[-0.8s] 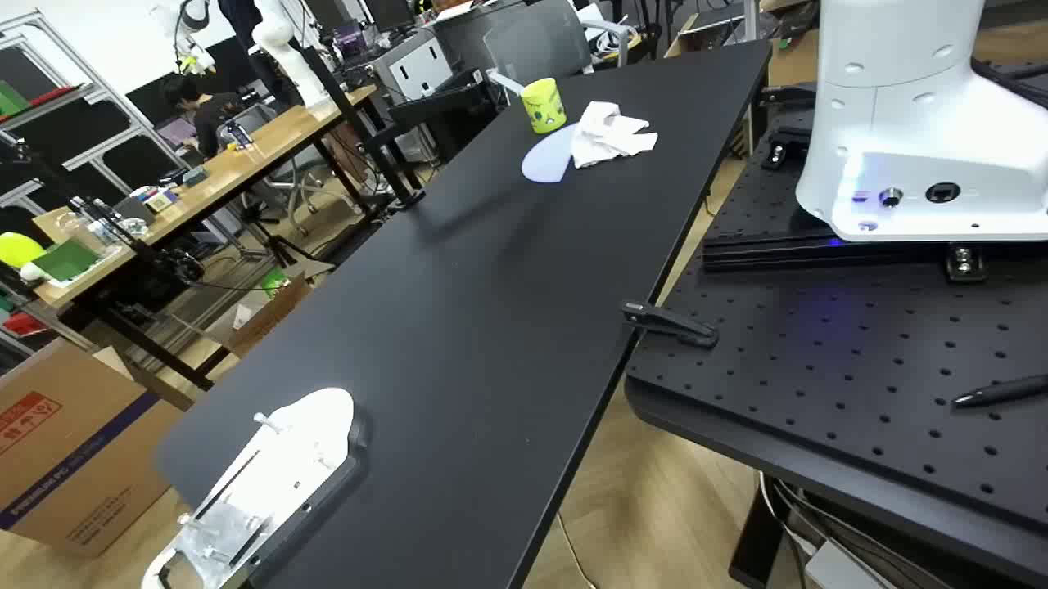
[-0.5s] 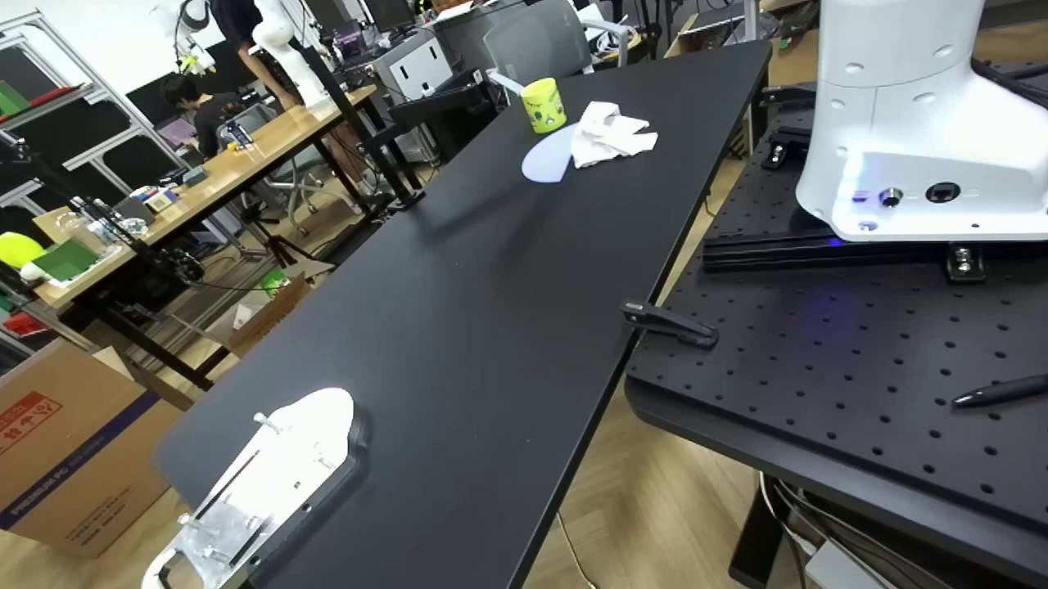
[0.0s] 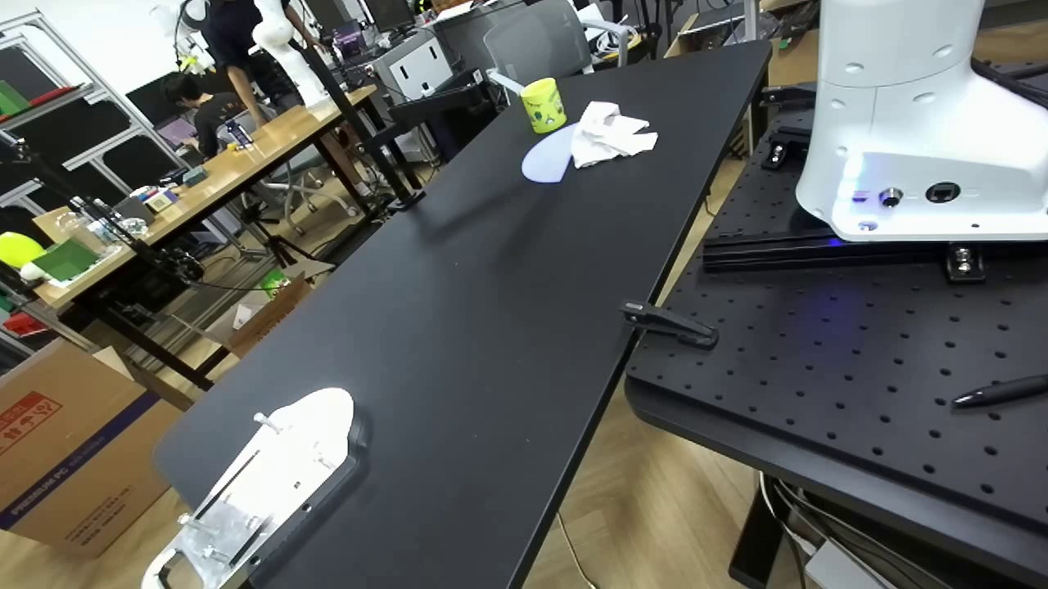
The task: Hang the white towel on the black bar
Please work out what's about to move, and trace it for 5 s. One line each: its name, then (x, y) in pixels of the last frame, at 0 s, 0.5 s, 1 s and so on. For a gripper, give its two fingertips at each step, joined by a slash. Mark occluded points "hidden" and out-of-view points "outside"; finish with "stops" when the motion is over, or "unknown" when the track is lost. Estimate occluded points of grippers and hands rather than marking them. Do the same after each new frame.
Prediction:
black robot gripper: outside outside outside outside outside outside (532, 3)/(568, 31) (540, 14)/(567, 37) (553, 37)/(571, 49) (564, 74)/(590, 69) (575, 110)/(608, 89)

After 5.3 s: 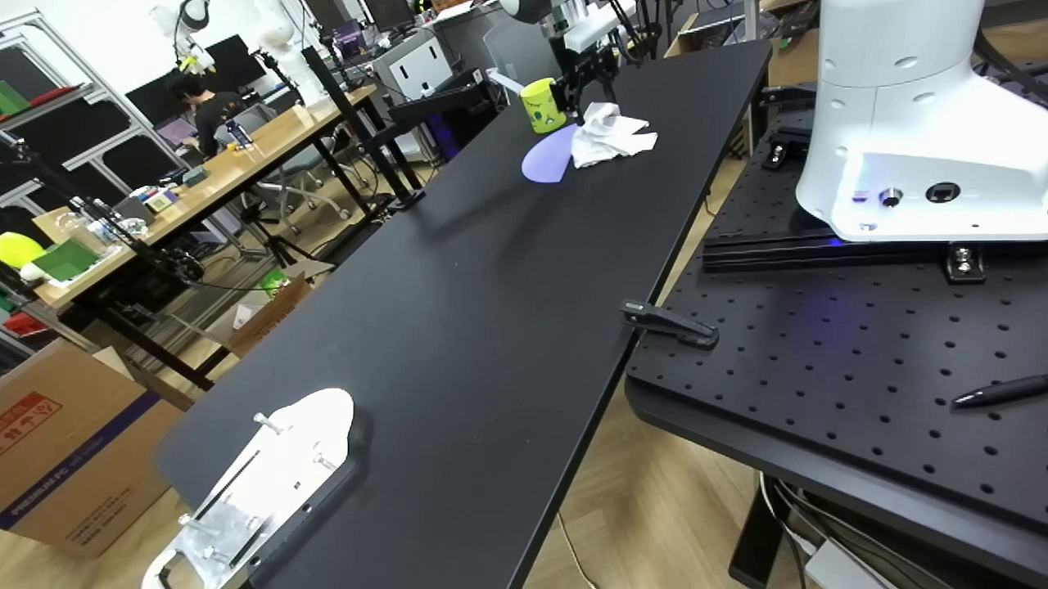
white towel: (609, 136) (609, 136) (601, 131) (558, 103) (505, 61) (477, 54) (460, 53) (461, 67) (462, 82) stops
black robot gripper: (580, 123)/(614, 100) (587, 119)/(598, 111) (576, 108)/(581, 104) (532, 65)/(539, 62) (472, 21)/(479, 17) (440, 16)/(447, 13) (420, 19)/(427, 15) (419, 39)/(426, 35) (418, 63)/(425, 58) (417, 76)/(426, 70) (413, 73)/(432, 57)

